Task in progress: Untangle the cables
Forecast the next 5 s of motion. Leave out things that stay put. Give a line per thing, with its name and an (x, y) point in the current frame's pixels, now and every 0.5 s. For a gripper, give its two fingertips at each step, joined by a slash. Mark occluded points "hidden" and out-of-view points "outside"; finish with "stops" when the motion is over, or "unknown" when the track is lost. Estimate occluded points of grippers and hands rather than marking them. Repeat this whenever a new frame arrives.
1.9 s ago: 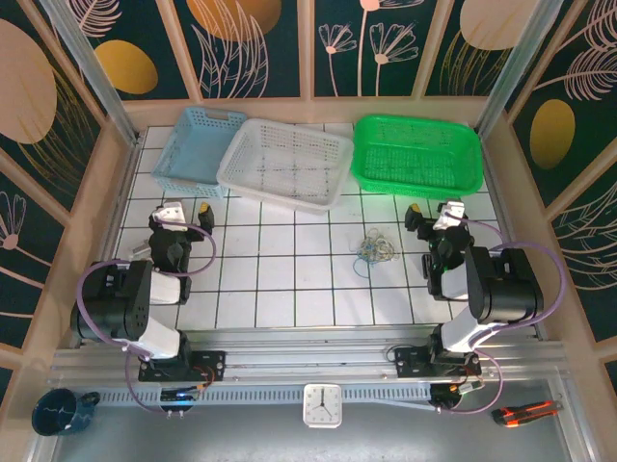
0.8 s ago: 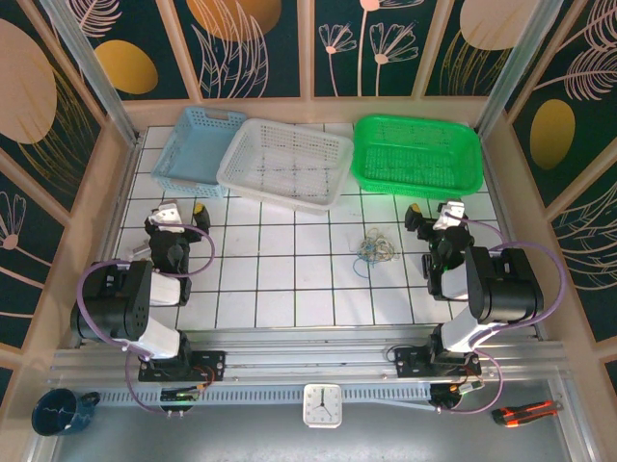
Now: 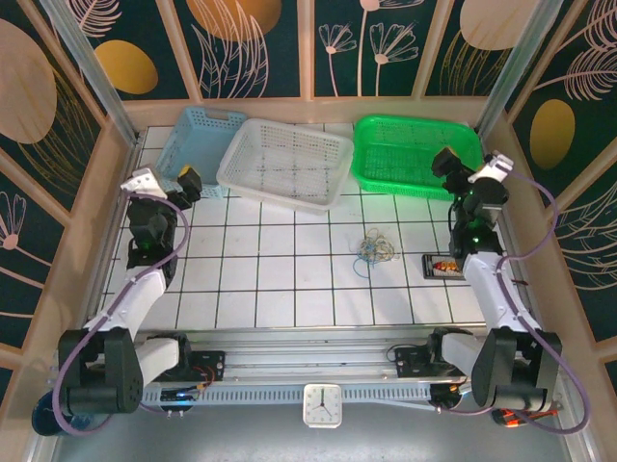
blue cable: (367, 256) (367, 256) (367, 256) (367, 256) (358, 254) (334, 248) (310, 243) stops
blue cable: (371, 251) (371, 251) (371, 251) (371, 251) (362, 250) (339, 247) (315, 244) stops
yellow cable: (377, 249) (377, 249) (377, 249) (377, 249) (368, 249) (345, 248) (322, 247) stops
white cable: (377, 245) (377, 245) (377, 245) (377, 245) (367, 246) (343, 247) (318, 248) stops
thin orange cable: (379, 249) (379, 249) (379, 249) (379, 249) (370, 249) (346, 248) (323, 247) stops
robot's left gripper: (152, 178)/(186, 167) (191, 181)/(219, 173) (190, 182)/(216, 171) (196, 184)/(220, 173) (212, 190)/(236, 182) (261, 214)/(286, 211) (252, 214)/(277, 210) (250, 217)/(276, 213) (251, 220)/(276, 215) stops
robot's right gripper: (448, 151)/(477, 168) (313, 187)/(336, 190) (278, 213)/(300, 217) (286, 183)/(309, 188) (336, 217)/(361, 223) (363, 241)/(389, 252) (304, 216)/(328, 222) (343, 219)/(361, 226) (314, 219)/(331, 220) (316, 219)/(329, 220) (315, 224)/(325, 224)

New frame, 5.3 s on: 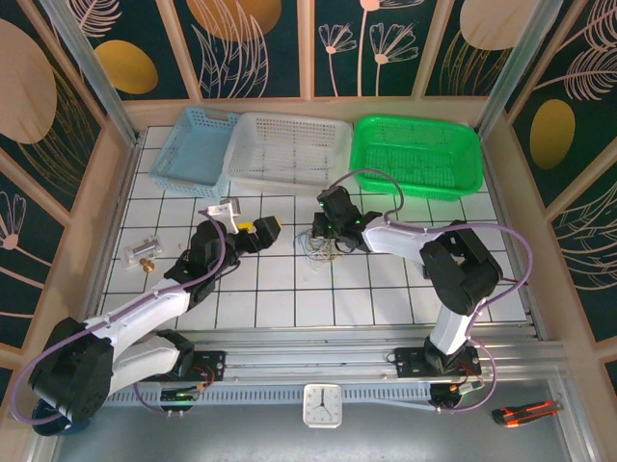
blue cable: (310, 243) (309, 238) (307, 234) (306, 233) (304, 223) (303, 195) (302, 215) (299, 219) (316, 199) (338, 173) (400, 123)
blue cable: (315, 244) (312, 244) (311, 243) (310, 246) (307, 250) (301, 248) (306, 255) (305, 256) (309, 253) (313, 250) (314, 254)
yellow cable: (322, 247) (319, 237) (310, 231) (307, 234) (303, 233) (297, 234) (300, 244) (297, 249) (300, 246) (305, 242) (303, 247)
white cable: (318, 248) (316, 243) (311, 236) (309, 237) (304, 236) (298, 233) (300, 241) (298, 246) (302, 243) stops
thin orange cable: (323, 247) (320, 237) (311, 232) (308, 234) (304, 233) (297, 234) (300, 244) (297, 249) (299, 246) (304, 242) (302, 246)
robot's left gripper: (251, 224)/(276, 219) (250, 227)/(274, 225) (257, 217)/(283, 222) (278, 214)/(302, 224) (297, 211)/(315, 219) (295, 229)/(307, 233) (282, 224)/(306, 233) (282, 203)/(307, 215) (301, 220)/(310, 223) (301, 233)/(306, 234) (297, 242)/(301, 243)
robot's right gripper: (320, 224)/(321, 224) (318, 198)/(318, 198) (316, 195)/(316, 195) (309, 200)/(309, 200) (300, 178)/(300, 178) (333, 121)/(333, 121) (330, 170)/(330, 170) (321, 166)/(321, 166) (319, 128)/(319, 128) (392, 69)/(392, 69) (448, 24)/(448, 24)

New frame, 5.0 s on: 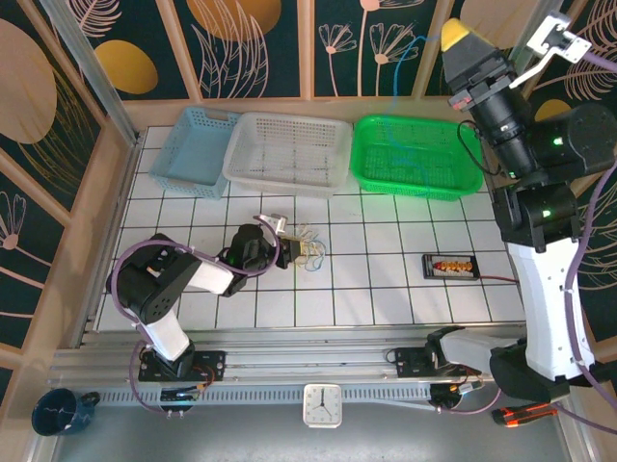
blue cable: (400, 123) (368, 137) (377, 118) (384, 123) (384, 148) (384, 163) stops
blue cable: (314, 254) (315, 254) (315, 254) (315, 254) (315, 254) (315, 254) (315, 254) (315, 254) (315, 254) (318, 254) (329, 258)
yellow cable: (303, 247) (302, 250) (302, 250) (302, 250) (302, 250) (302, 250) (302, 250) (302, 250) (302, 250) (303, 249) (315, 253)
thin orange cable: (302, 246) (301, 248) (301, 248) (301, 248) (301, 248) (301, 248) (301, 248) (301, 248) (301, 248) (303, 247) (314, 251)
robot's left gripper: (297, 242)/(301, 243) (285, 225)/(308, 232) (271, 207)/(297, 210) (270, 189)/(298, 191) (273, 188)/(301, 190) (271, 196)/(299, 197) (268, 223)/(294, 221) (264, 221)/(290, 218) (260, 219)/(287, 216) (258, 218)/(285, 215) (261, 223)/(287, 219)
robot's right gripper: (448, 25)/(448, 25) (420, 31)/(420, 31) (402, 28)/(402, 28) (413, 48)/(413, 48) (401, 115)/(404, 117) (398, 116)/(415, 128) (333, 192)/(349, 199) (316, 216)/(329, 224) (307, 228)/(318, 235) (311, 229)/(311, 229) (322, 227)/(322, 227)

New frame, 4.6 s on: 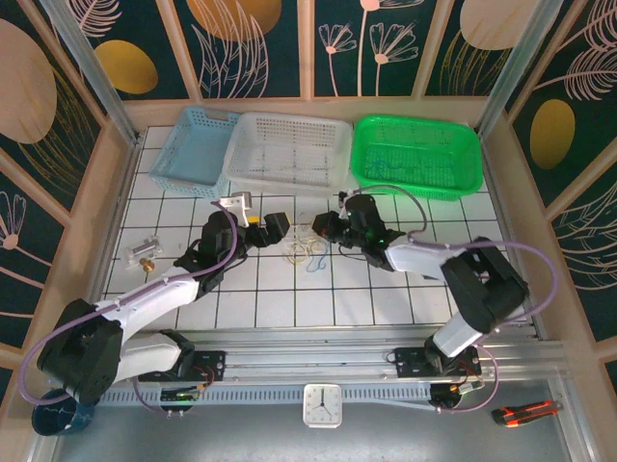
blue cable: (318, 254) (331, 259) (340, 262) (340, 262) hidden hidden (341, 257) (343, 249) stops
yellow cable: (304, 248) (318, 254) (328, 258) (330, 258) (330, 258) (328, 257) (325, 254) (320, 245) (319, 240) stops
white cable: (306, 240) (314, 253) (319, 262) (319, 262) (319, 262) (319, 261) (318, 256) (319, 244) (320, 238) stops
thin orange cable: (304, 246) (317, 253) (326, 257) (327, 258) hidden hidden (323, 251) (319, 235) (318, 226) (311, 212) (301, 194)
robot's left gripper: (259, 218)/(285, 215) (261, 223)/(287, 220) (263, 224)/(289, 221) (264, 226)/(289, 222) (261, 225)/(286, 221) (261, 226)/(285, 221) (263, 225)/(287, 221) (276, 228)/(298, 230) (297, 218)/(319, 224) (284, 224)/(307, 228) (247, 217)/(273, 213)
robot's right gripper: (313, 224)/(313, 224) (324, 235)/(324, 235) (331, 219)/(343, 222) (321, 238)/(331, 239) (316, 253)/(323, 253) (318, 252)/(318, 252) (319, 227)/(319, 227) (318, 208)/(318, 208) (311, 202)/(311, 202) (314, 158)/(314, 158) (310, 134)/(310, 134)

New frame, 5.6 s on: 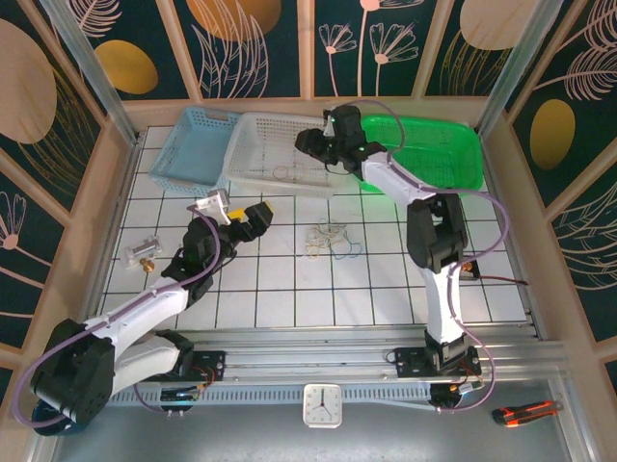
robot's left gripper: (243, 210)/(267, 204) (250, 212)/(273, 207) (260, 228)/(283, 222) (251, 237)/(273, 227) (250, 234)/(271, 224) (250, 232)/(271, 223) (250, 232)/(271, 223) stops
robot's right gripper: (297, 143)/(307, 148) (321, 182)/(332, 185) (316, 249)/(325, 249) (300, 243)/(308, 243) (304, 247)/(312, 247) (305, 259)/(311, 257) (302, 248)/(302, 248) (303, 223)/(303, 223) (303, 246)/(308, 245) (303, 248)/(313, 247) (309, 253)/(312, 252)

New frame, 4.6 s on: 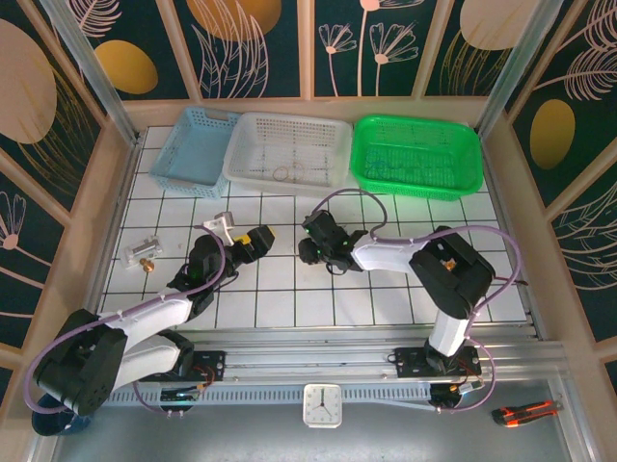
yellow cable: hidden (322, 243) (319, 243) (312, 245) (311, 248) stops
white cable: hidden (324, 238) (313, 237) (307, 237) (310, 239) stops
robot's left gripper: (249, 237)/(270, 229) (249, 236)/(271, 228) (250, 236)/(271, 229) (257, 233)/(278, 229) (278, 226)/(293, 223) (293, 228)/(301, 226) (302, 230)/(302, 230) (298, 239)/(299, 239) (276, 231)/(297, 229) (247, 228)/(271, 224) (240, 225)/(264, 218)
robot's right gripper: (305, 250)/(313, 249) (311, 253)/(311, 253) (305, 233)/(305, 233) (305, 222)/(305, 222) (304, 227)/(304, 227) (303, 226)/(303, 226) (309, 208)/(309, 208) (310, 176)/(310, 176) (313, 156)/(313, 156) (303, 134)/(303, 134) (295, 141)/(304, 146)

